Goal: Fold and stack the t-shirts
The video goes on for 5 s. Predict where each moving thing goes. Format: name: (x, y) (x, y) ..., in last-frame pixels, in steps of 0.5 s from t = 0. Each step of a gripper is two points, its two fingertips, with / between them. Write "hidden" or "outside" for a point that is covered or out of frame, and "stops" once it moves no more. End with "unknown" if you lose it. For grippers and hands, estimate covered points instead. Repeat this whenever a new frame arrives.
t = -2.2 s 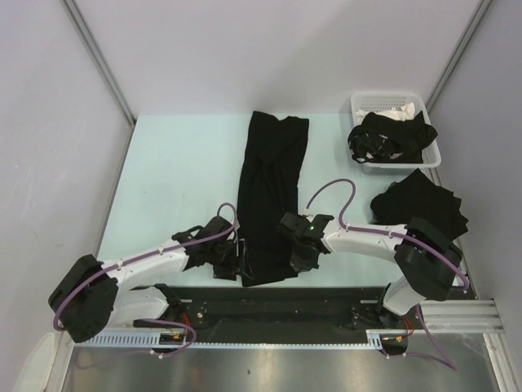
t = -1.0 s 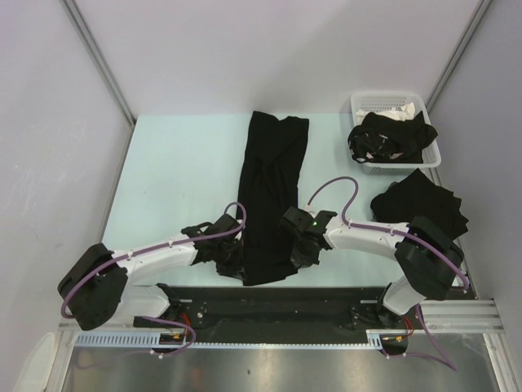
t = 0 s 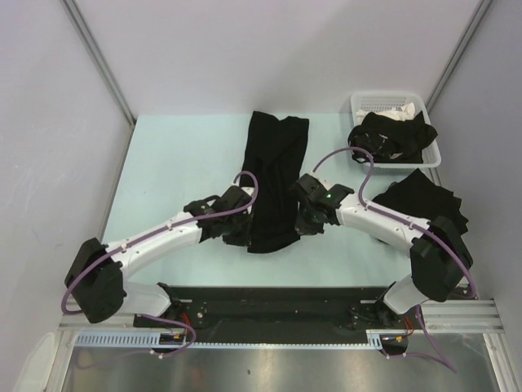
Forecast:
black t-shirt: (274, 182) (273, 176) (273, 172) (272, 169) stops
robot's left gripper: (249, 244)/(249, 244) (245, 214)/(245, 214) (247, 190)/(247, 190) (242, 181)/(242, 181) (241, 172)/(241, 172) (245, 166)/(245, 166) (242, 167)/(248, 167) (235, 170)/(241, 169) (231, 186)/(237, 186) stops
robot's right gripper: (300, 233)/(300, 233) (303, 210)/(303, 210) (301, 188)/(301, 188) (296, 181)/(296, 181) (292, 168)/(292, 168) (297, 167)/(297, 167) (295, 166)/(302, 167) (292, 166)/(299, 167) (280, 182)/(284, 182) (274, 180)/(275, 180) (277, 169)/(277, 169)

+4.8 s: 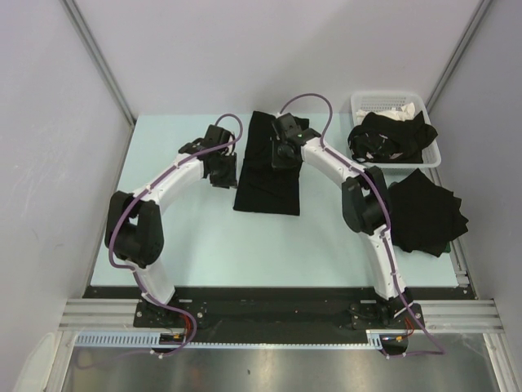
robot's left gripper: (230, 187)/(236, 186) (230, 187)/(236, 187) (228, 194)/(234, 194) (230, 197)/(236, 196) (229, 199)/(235, 199) (229, 198)/(235, 198) (228, 202)/(234, 202) (227, 204)/(233, 204) (226, 204)/(232, 204) (233, 211)/(240, 211) (237, 201)/(247, 200)
robot's right gripper: (276, 169)/(276, 169) (278, 167)/(278, 167) (279, 154)/(279, 154) (285, 160)/(285, 160) (275, 174)/(275, 174) (277, 179)/(277, 179) (274, 161)/(274, 161) (283, 155)/(283, 155) (282, 152)/(282, 152) (297, 153)/(300, 153) (298, 178)/(302, 178)

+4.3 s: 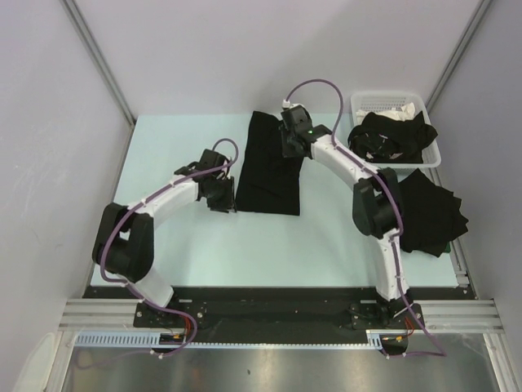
robot's left gripper: (229, 211)/(235, 210) (235, 207)/(245, 206) (234, 203)/(244, 203) (229, 206)/(240, 206) (234, 208)/(240, 207) (238, 207)/(238, 207) (238, 207)/(238, 207) (238, 207)/(238, 207) (238, 208)/(238, 208) (238, 208)/(238, 208) (234, 215)/(234, 215)
robot's right gripper: (287, 153)/(290, 152) (300, 169)/(304, 169) (303, 180)/(307, 180) (308, 182)/(311, 182) (313, 180)/(317, 180) (314, 205)/(318, 206) (301, 205)/(305, 206) (297, 210)/(302, 212) (295, 211)/(301, 213) (296, 214)/(296, 214) (296, 218)/(296, 218)

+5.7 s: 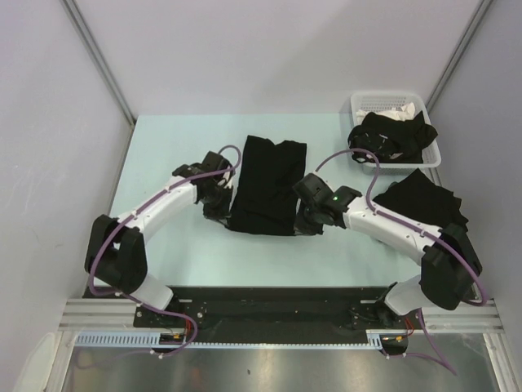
black t-shirt: (268, 188) (272, 172) (272, 170) (272, 166) (273, 165) stops
robot's left gripper: (227, 223)/(227, 223) (241, 166)/(241, 166) (245, 154)/(245, 154) (248, 140)/(248, 140) (249, 143)/(249, 143) (252, 139)/(252, 139) (245, 138)/(252, 137) (244, 141)/(250, 140) (255, 135)/(257, 135) (257, 142)/(260, 141) (255, 134)/(258, 133)
robot's right gripper: (297, 232)/(297, 232) (312, 184)/(312, 184) (310, 162)/(310, 162) (312, 145)/(312, 145) (310, 145)/(310, 145) (312, 140)/(312, 140) (310, 141)/(319, 143) (310, 128)/(319, 130) (308, 133)/(317, 135) (313, 136)/(322, 137) (311, 140)/(321, 141)

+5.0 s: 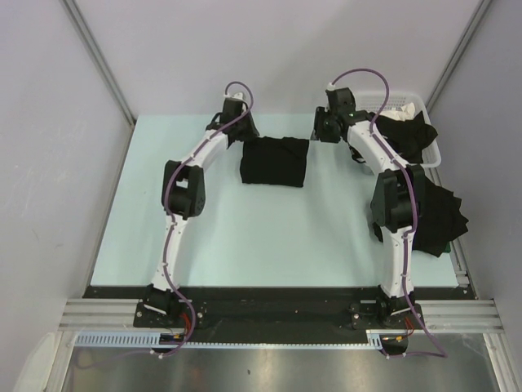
robot's left gripper: (255, 135)/(258, 134) (252, 131)/(253, 131) (257, 145)/(258, 145) (257, 148)/(258, 148) (250, 144)/(251, 144) (249, 149)/(253, 148) (250, 150)/(256, 149) (248, 153)/(254, 153) (247, 156)/(253, 155) stops
robot's right gripper: (312, 139)/(321, 140) (305, 146)/(315, 148) (308, 141)/(317, 142) (301, 144)/(310, 145) (287, 160)/(289, 161) (295, 175)/(308, 176) (304, 195)/(319, 200) (297, 183)/(311, 189) (294, 184)/(307, 191) (293, 183)/(305, 190) (294, 181)/(304, 186)

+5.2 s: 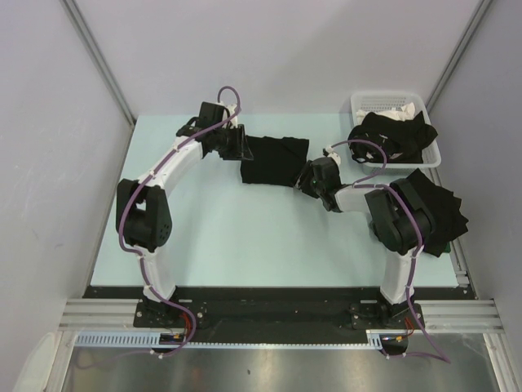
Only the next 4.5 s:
black t-shirt: (275, 162) (275, 162) (278, 165) (283, 175) (287, 184) stops
robot's left gripper: (246, 158)/(252, 158) (246, 158)/(252, 158) (248, 149)/(255, 148) (254, 147)/(261, 146) (259, 155)/(265, 154) (265, 154)/(271, 152) (260, 159)/(272, 154) (262, 160)/(273, 155) (264, 163)/(275, 159) (270, 166)/(276, 163)
robot's right gripper: (294, 181)/(304, 186) (295, 182)/(300, 185) (298, 184)/(299, 185) (303, 199)/(304, 199) (307, 211)/(308, 211) stops

